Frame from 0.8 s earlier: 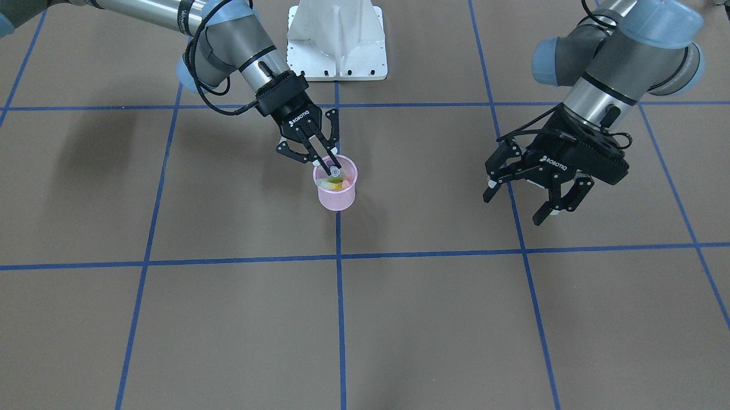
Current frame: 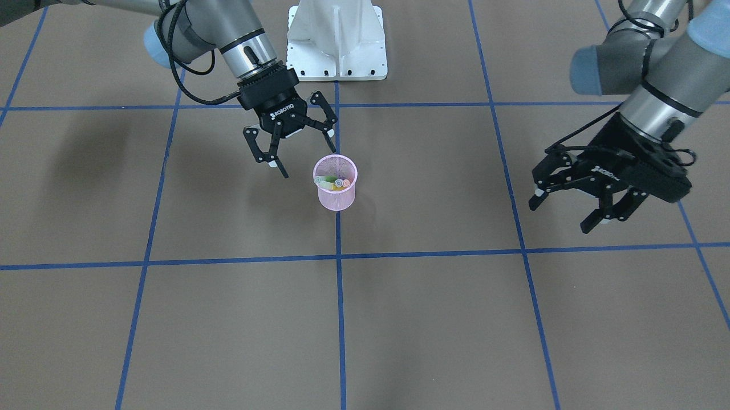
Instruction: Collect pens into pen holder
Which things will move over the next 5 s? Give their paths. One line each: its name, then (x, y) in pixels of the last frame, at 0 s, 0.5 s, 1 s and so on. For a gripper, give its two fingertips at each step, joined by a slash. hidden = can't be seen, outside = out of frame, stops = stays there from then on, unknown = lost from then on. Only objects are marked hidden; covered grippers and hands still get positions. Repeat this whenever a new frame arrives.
robot's left gripper: (581, 230)/(533, 208) (696, 226)/(643, 212) outside outside outside outside outside outside stops
robot's right gripper: (331, 153)/(288, 176) (218, 173)/(163, 183) (104, 185)/(41, 193) (41, 189)/outside outside outside outside outside outside outside outside

